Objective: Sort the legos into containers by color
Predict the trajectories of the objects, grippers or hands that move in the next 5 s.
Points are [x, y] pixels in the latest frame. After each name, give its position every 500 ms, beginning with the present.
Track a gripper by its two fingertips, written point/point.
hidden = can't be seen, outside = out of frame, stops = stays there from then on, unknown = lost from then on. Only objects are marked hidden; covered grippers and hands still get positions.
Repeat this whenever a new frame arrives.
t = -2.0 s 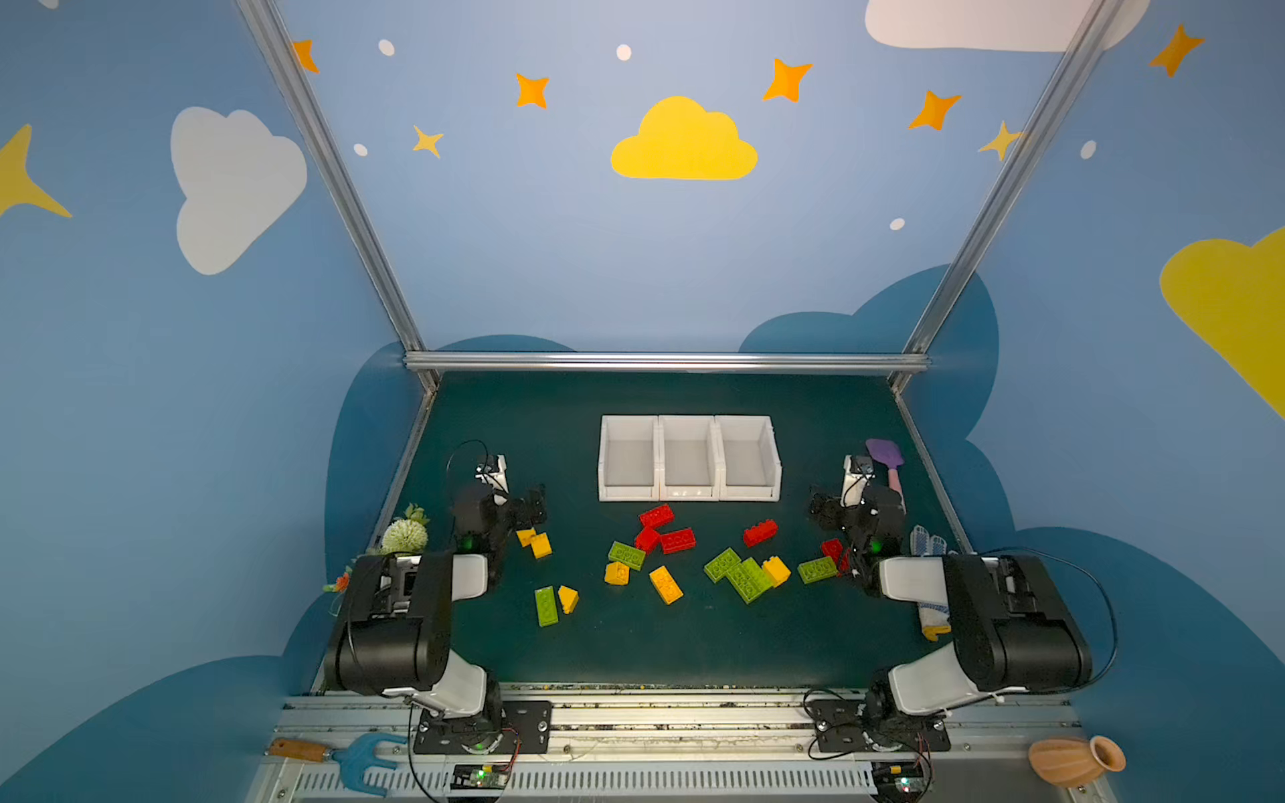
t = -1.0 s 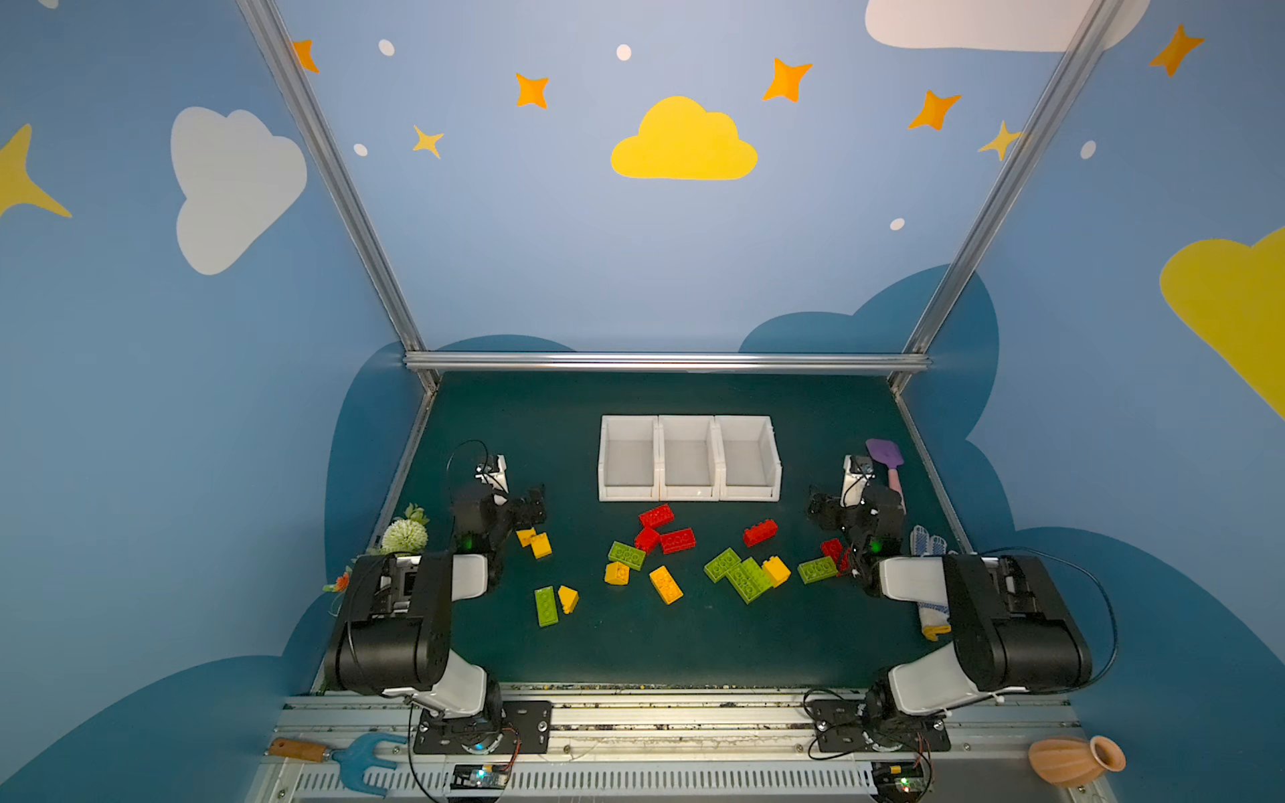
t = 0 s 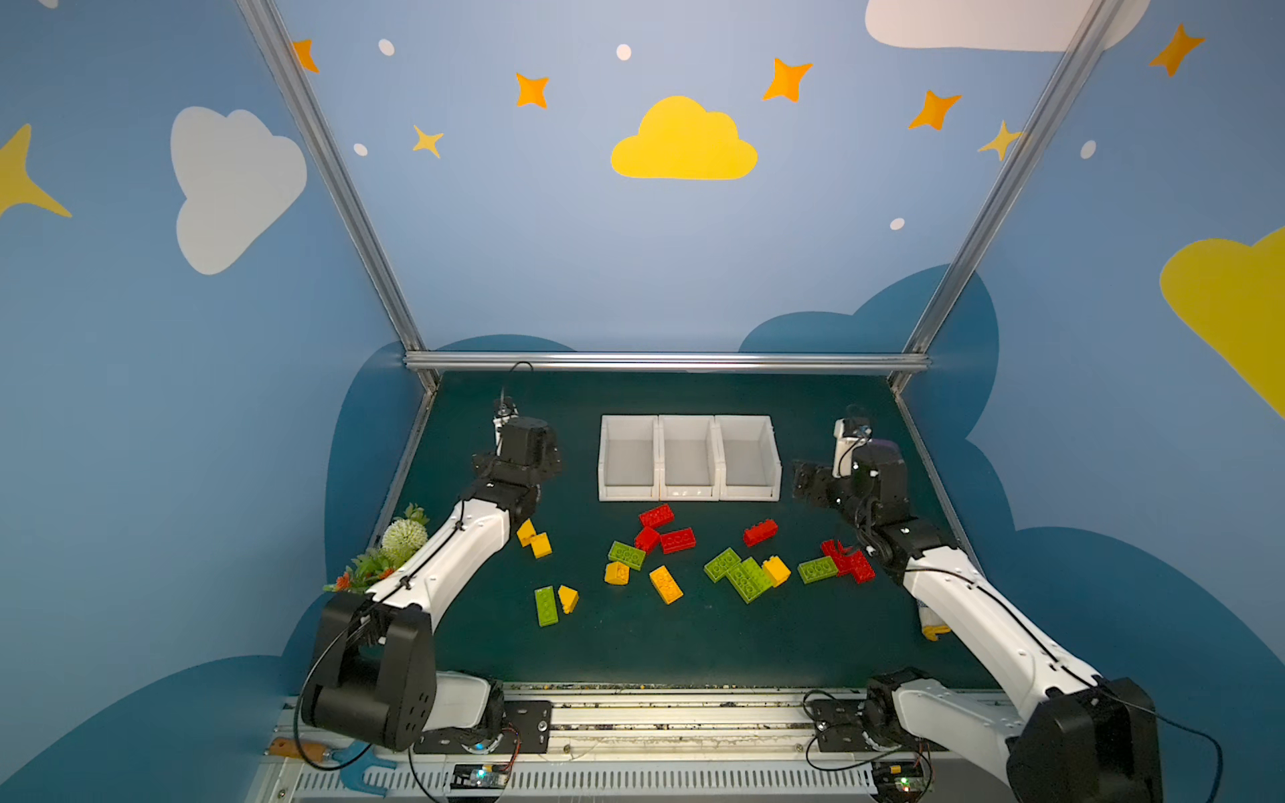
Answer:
red lego brick: [761, 532] [761, 532] hidden hidden hidden hidden hidden [741, 472] stops
left gripper: [556, 446]/[556, 472] [578, 526]/[582, 558] [574, 546]/[582, 576] [574, 544]/[582, 575] [573, 541]/[579, 571] [572, 532]/[578, 564] [588, 509]/[591, 541] [611, 509]/[611, 545] [634, 514]/[631, 547] [655, 521]/[648, 550] [659, 524]/[646, 550]
right gripper: [799, 466]/[797, 496] [747, 526]/[749, 558] [739, 532]/[747, 562] [742, 524]/[752, 551] [746, 525]/[755, 546] [745, 515]/[753, 535] [750, 454]/[756, 474] [739, 434]/[743, 460] [753, 462]/[757, 493] [770, 521]/[772, 555] [772, 532]/[774, 566]

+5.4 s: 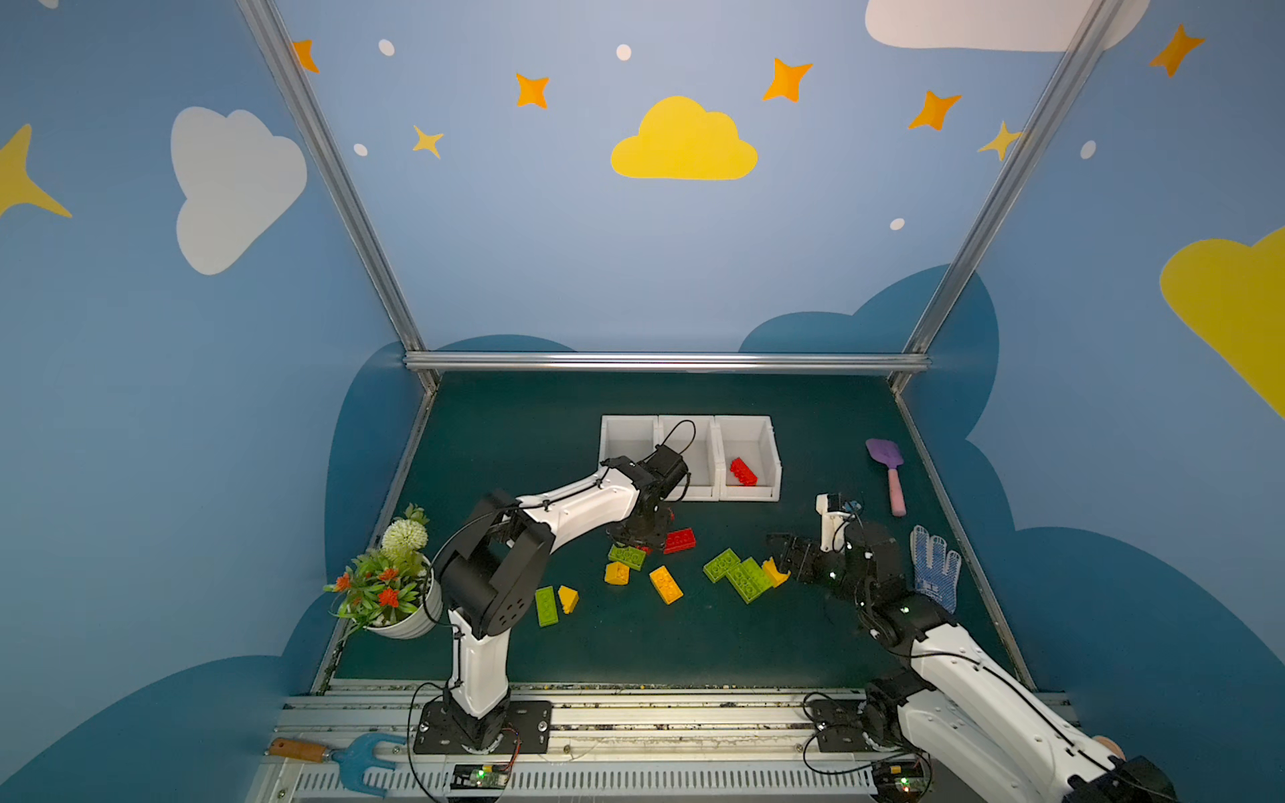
small red lego brick: [646, 538] [646, 538] [649, 536] [677, 492] hidden [737, 476] stops
left gripper: [661, 526]/[645, 550] [657, 530]/[645, 548] [657, 526]/[646, 544] [688, 477]/[678, 495] [737, 438]/[727, 456] [758, 432]/[746, 456] [735, 414]/[730, 444] [634, 485]/[631, 525] [587, 529]/[590, 570] [569, 551]/[575, 591] [578, 553]/[582, 592]
right gripper: [773, 538]/[775, 572] [773, 538]/[775, 572] [771, 538]/[773, 572] [769, 538]/[771, 572] [769, 538]/[771, 572] [769, 538]/[771, 572] [743, 540]/[750, 574] [692, 552]/[702, 586] [666, 547]/[679, 578] [659, 546]/[671, 572] [670, 544]/[679, 567]

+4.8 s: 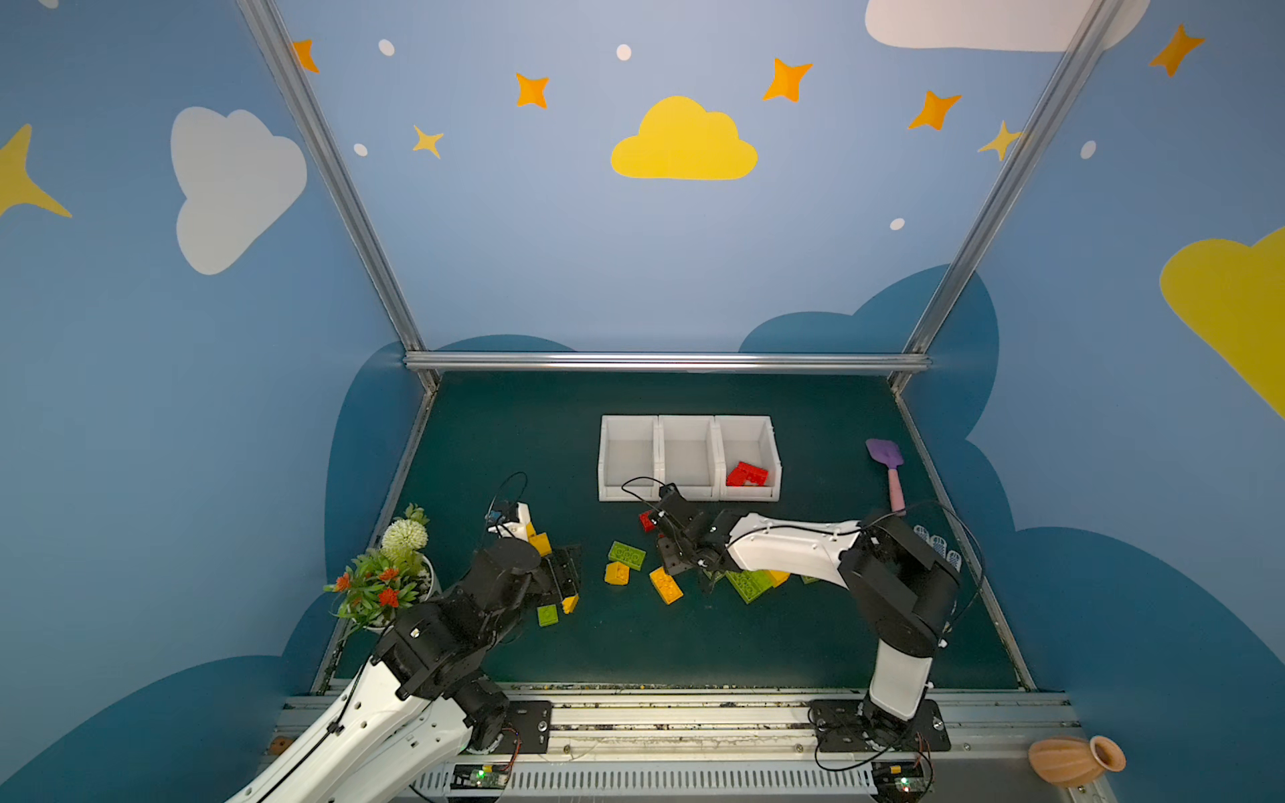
left gripper: [570, 552]/[576, 592] [586, 554]/[588, 592] [614, 548]/[612, 582] [644, 533]/[639, 563] [674, 510]/[665, 538] [676, 509]/[665, 534] [675, 506]/[665, 528] [679, 501]/[671, 521] [690, 493]/[682, 513] [704, 483]/[696, 503] [739, 451]/[731, 471]
right gripper: [665, 550]/[675, 572] [677, 538]/[685, 560] [722, 484]/[729, 506] [747, 442]/[753, 466] [743, 426]/[749, 454] [751, 446]/[755, 475] [760, 476]/[764, 506] [762, 494]/[766, 525] [770, 509]/[773, 543] [777, 525]/[779, 561] [782, 542]/[785, 578]

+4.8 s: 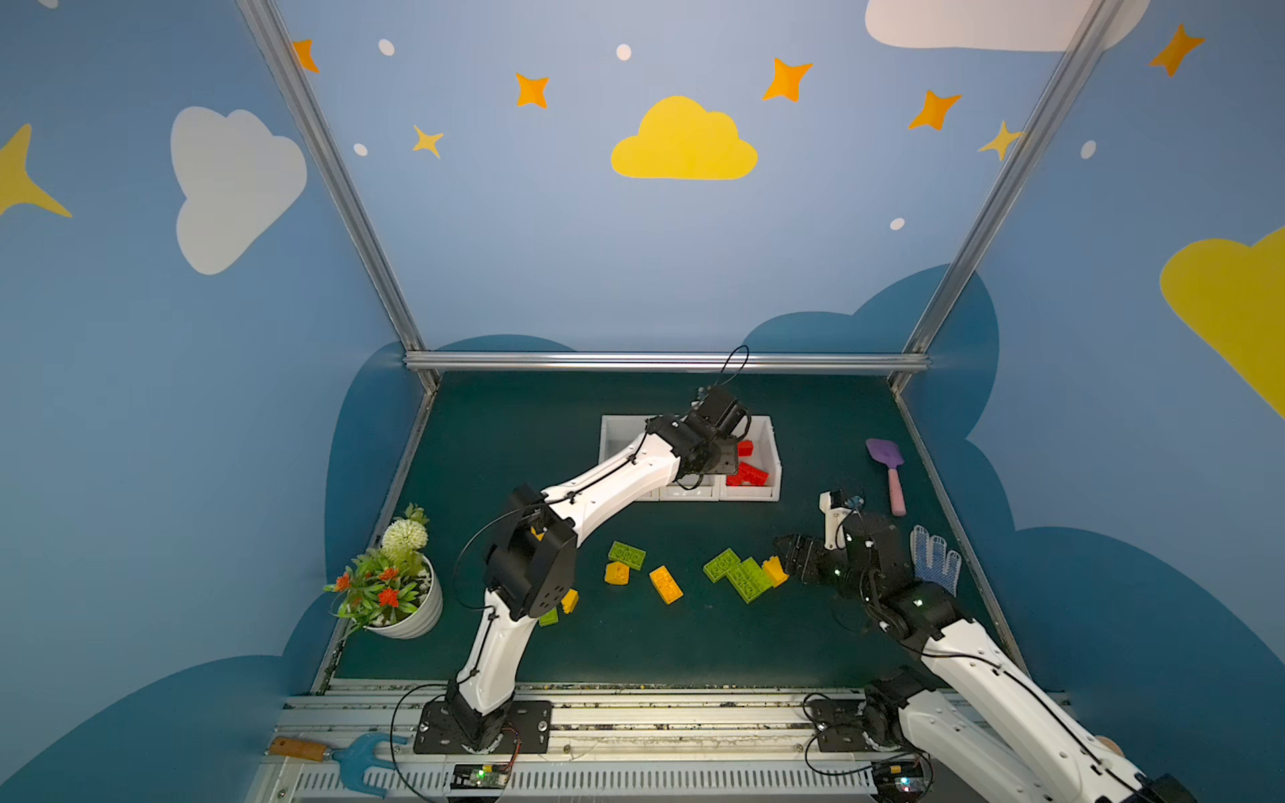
red lego brick: hidden hidden hidden hidden [837, 554] hidden [831, 550] [821, 545] [814, 542] hidden hidden
left gripper: [731, 456]/[723, 474] [752, 445]/[742, 468] [755, 438]/[747, 466] [739, 448]/[733, 480] [680, 518]/[676, 550] [659, 535]/[657, 568] [650, 538]/[646, 572] [642, 541]/[638, 574] [634, 546]/[630, 578] [616, 548]/[615, 581] [601, 550]/[603, 585]
right gripper: [779, 538]/[783, 574] [787, 547]/[789, 583] [795, 546]/[795, 583] [805, 541]/[805, 579] [824, 535]/[834, 573] [822, 539]/[842, 575] [819, 535]/[842, 568] [811, 532]/[829, 557] [806, 530]/[822, 553] [774, 461]/[785, 484] [745, 430]/[756, 450]

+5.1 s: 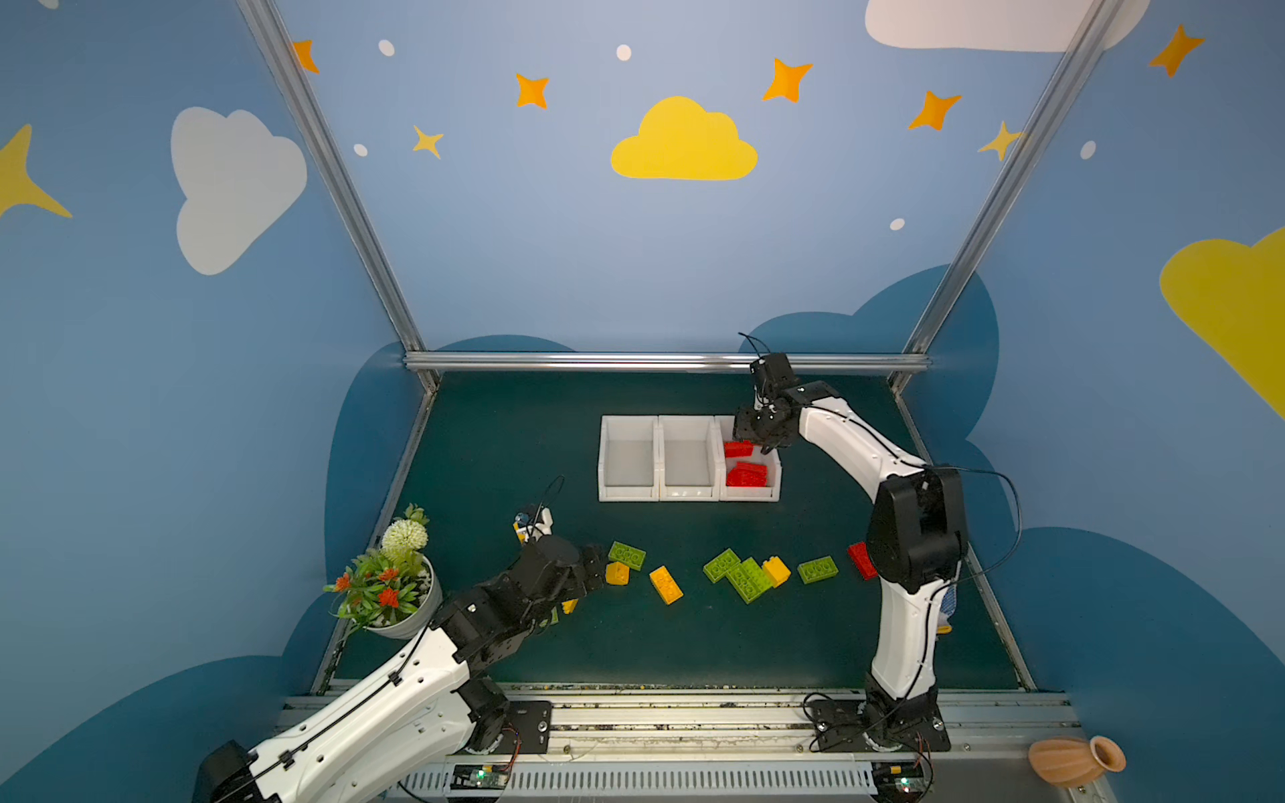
red lego brick: [865, 560] [865, 560] [865, 560] [865, 560] [865, 560] [863, 560] [858, 556] [844, 532] [815, 479] [775, 445] [743, 452]
left gripper: [598, 550]/[600, 586] [600, 550]/[602, 586] [644, 546]/[644, 582] [681, 545]/[678, 581] [685, 550]/[681, 586] [681, 552]/[677, 588] [674, 556]/[670, 593] [657, 558]/[655, 595] [634, 558]/[634, 596] [618, 565]/[616, 601] [610, 570]/[608, 606]
right gripper: [739, 426]/[751, 446] [731, 418]/[747, 444] [798, 477]/[823, 511] [852, 528]/[884, 569] [851, 530]/[883, 575] [847, 531]/[879, 573] [844, 532]/[874, 568] [834, 513]/[859, 544] [804, 465]/[826, 490] [765, 427]/[783, 450] [734, 420]/[752, 444]

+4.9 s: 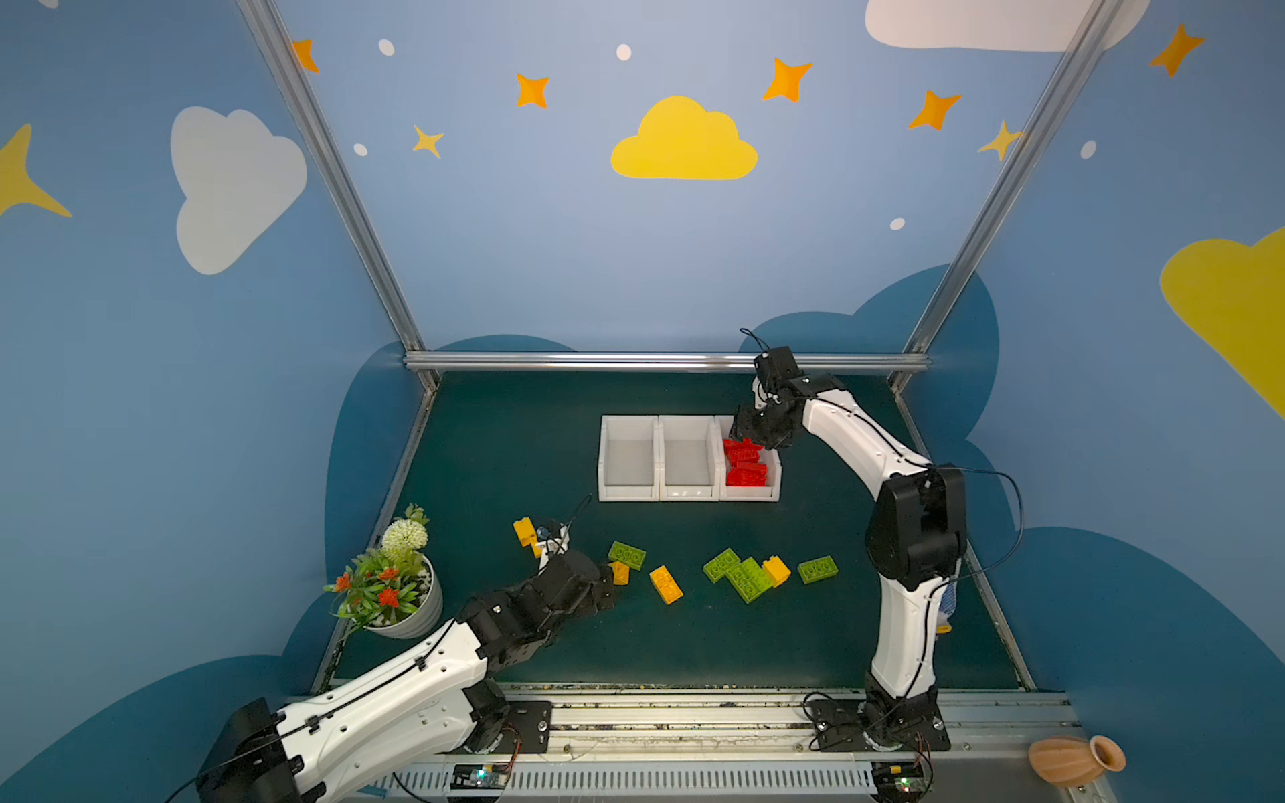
left gripper: [610, 570]/[608, 606] [608, 568]/[606, 606] [600, 580]/[592, 610] [597, 588]/[580, 615] [598, 590]/[583, 610] [612, 572]/[600, 590] [639, 514]/[629, 532] [678, 462]/[668, 480] [706, 438]/[688, 458] [699, 432]/[689, 461] [684, 482]/[676, 514]
right gripper: [735, 422]/[753, 446] [731, 416]/[749, 440] [739, 430]/[747, 460] [747, 477]/[756, 504] [760, 495]/[765, 524] [771, 506]/[773, 538] [767, 519]/[771, 553] [766, 527]/[771, 561] [761, 535]/[771, 568] [770, 545]/[778, 576] [773, 548]/[781, 578]

